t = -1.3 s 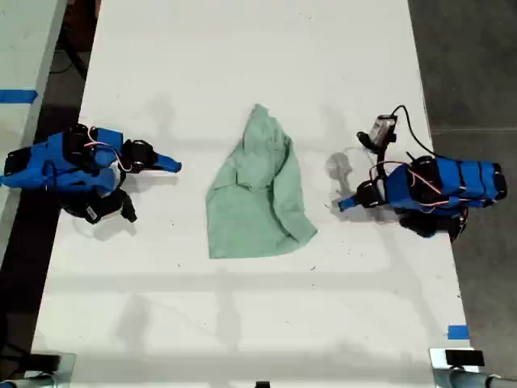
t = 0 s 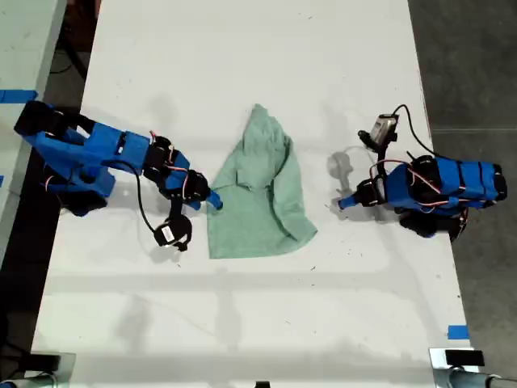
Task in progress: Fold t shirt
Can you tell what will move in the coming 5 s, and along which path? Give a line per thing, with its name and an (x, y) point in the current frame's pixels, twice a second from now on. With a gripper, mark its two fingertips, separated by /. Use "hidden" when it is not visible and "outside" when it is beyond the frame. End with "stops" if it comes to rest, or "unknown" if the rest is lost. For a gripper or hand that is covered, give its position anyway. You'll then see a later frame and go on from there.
robot's left gripper: (208, 205)/(220, 204) (224, 222)/(232, 221) (213, 215)/(213, 215) (244, 198)/(244, 198) (271, 201)/(275, 202) (269, 196)/(279, 198) (199, 136)/(199, 136) (182, 148)/(182, 148) (176, 143)/(176, 143) stops

